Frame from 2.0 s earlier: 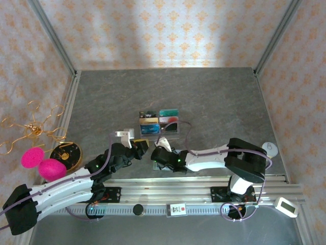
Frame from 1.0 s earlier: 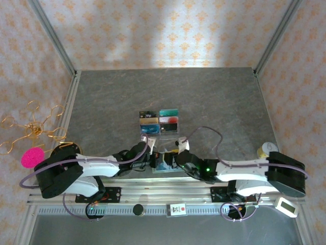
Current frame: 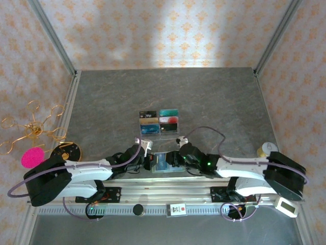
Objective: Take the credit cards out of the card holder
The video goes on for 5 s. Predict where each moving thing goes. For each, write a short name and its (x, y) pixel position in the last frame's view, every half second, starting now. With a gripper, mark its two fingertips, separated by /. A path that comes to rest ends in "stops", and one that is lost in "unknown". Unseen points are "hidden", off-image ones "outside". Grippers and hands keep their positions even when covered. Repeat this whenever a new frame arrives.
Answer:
blue credit card: (161, 162) (161, 162) (161, 162) (162, 162) (164, 161) (168, 160) (169, 160) (171, 159) (177, 148) (163, 124) (147, 125)
robot's left gripper: (157, 158)/(157, 158) (155, 158)/(155, 158) (156, 158)/(156, 158) (156, 158)/(156, 158) (157, 158)/(157, 158) (163, 157)/(163, 157) (164, 161)/(164, 161) (166, 161)/(166, 161) (162, 151)/(164, 152) (146, 132)/(154, 135) (143, 129)/(152, 132)
robot's right gripper: (166, 156)/(169, 155) (164, 157)/(166, 158) (166, 159)/(168, 159) (166, 159)/(169, 159) (169, 158)/(169, 158) (174, 159)/(174, 159) (172, 159)/(175, 159) (172, 158)/(172, 158) (179, 147)/(179, 147) (165, 123)/(165, 123) (148, 123)/(148, 123)

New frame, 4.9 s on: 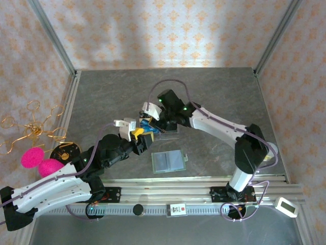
robot's left gripper: (143, 129)/(152, 133) (142, 127)/(151, 130) (139, 123)/(149, 127) (138, 123)/(148, 126) (139, 123)/(148, 126) (138, 124)/(148, 127) (137, 122)/(151, 127) (141, 128)/(153, 133) (142, 132)/(149, 134) (144, 140)/(144, 140) (154, 156)/(154, 156)
robot's right gripper: (150, 123)/(150, 123) (148, 125)/(148, 125) (150, 125)/(150, 125) (150, 124)/(150, 124) (149, 127)/(149, 122) (145, 127)/(146, 120) (141, 118)/(145, 110) (153, 142)/(160, 137) (157, 159)/(164, 154) (161, 157)/(161, 157) (162, 156)/(162, 156)

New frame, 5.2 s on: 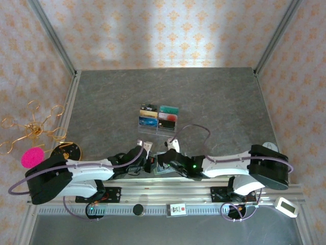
robot's left gripper: (157, 161)/(157, 161) (174, 158)/(174, 158) (171, 151)/(171, 151) (159, 155)/(159, 155) (159, 155)/(159, 155) (159, 159)/(159, 159) (160, 159)/(160, 159) (159, 157)/(159, 157) (165, 159)/(165, 159) stops
robot's right gripper: (160, 155)/(165, 154) (176, 148)/(182, 148) (180, 153)/(182, 152) (171, 157)/(171, 157) (169, 156)/(171, 156) (168, 155)/(169, 155) (169, 157)/(169, 157) (174, 157)/(174, 157) (172, 158)/(172, 158) stops

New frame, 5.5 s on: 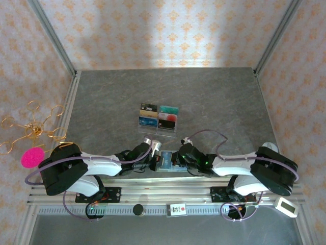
blue credit card: (166, 160) (165, 160) (165, 160) (166, 159) (170, 159) (171, 159) (173, 159) (173, 159) (174, 159) (175, 151) (174, 139)
robot's left gripper: (163, 160)/(163, 160) (162, 158)/(162, 159) (160, 158)/(160, 158) (161, 158)/(161, 158) (160, 157)/(160, 157) (166, 159)/(166, 159) (165, 159)/(165, 159) (170, 156)/(170, 156) (170, 158)/(170, 158) (171, 158)/(171, 158) (168, 150)/(173, 153)
robot's right gripper: (172, 157)/(172, 157) (174, 159)/(176, 159) (170, 160)/(172, 160) (172, 159)/(172, 159) (176, 160)/(176, 160) (175, 159)/(175, 159) (180, 159)/(180, 159) (181, 159)/(181, 159) (179, 157)/(182, 158) (179, 156)/(179, 156) (184, 145)/(184, 145)

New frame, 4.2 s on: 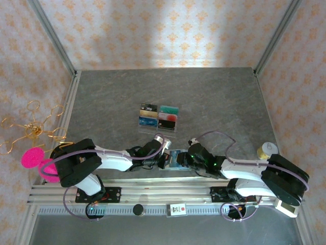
blue credit card: (175, 159) (174, 146) (174, 134) (162, 127) (150, 120) hidden hidden (148, 117) stops
robot's left gripper: (171, 158)/(171, 158) (171, 158)/(171, 158) (161, 140)/(175, 146) (147, 127)/(162, 132) (137, 114)/(154, 119) (135, 113)/(152, 118) (135, 113)/(152, 117) (136, 114)/(153, 119) (137, 115)/(153, 119) (145, 125)/(158, 128) (145, 135)/(156, 136)
robot's right gripper: (178, 157)/(180, 158) (184, 153)/(184, 153) (178, 133)/(178, 133) (159, 120)/(159, 120) (150, 119)/(150, 119) (148, 117)/(148, 117) (149, 119)/(149, 119) (148, 122)/(149, 118) (147, 116)/(151, 109) (163, 131)/(169, 128) (165, 160)/(172, 156)

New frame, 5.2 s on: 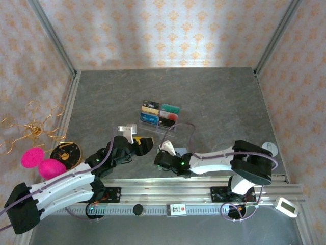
robot's left gripper: (143, 138)/(152, 138) (150, 148)/(152, 149) (156, 155)/(156, 155) (168, 157)/(170, 158) (173, 156)/(175, 156) (157, 160)/(157, 160) (157, 156)/(157, 156) (157, 157)/(157, 157) (156, 157)/(156, 157) (162, 154)/(162, 154) (163, 155)/(163, 155)
robot's right gripper: (164, 160)/(171, 156) (166, 158)/(166, 158) (165, 157)/(165, 157) (173, 150)/(178, 150) (180, 152)/(185, 152) (168, 156)/(171, 155) (167, 155)/(170, 155) (167, 155)/(169, 155) (172, 154)/(172, 154) stops

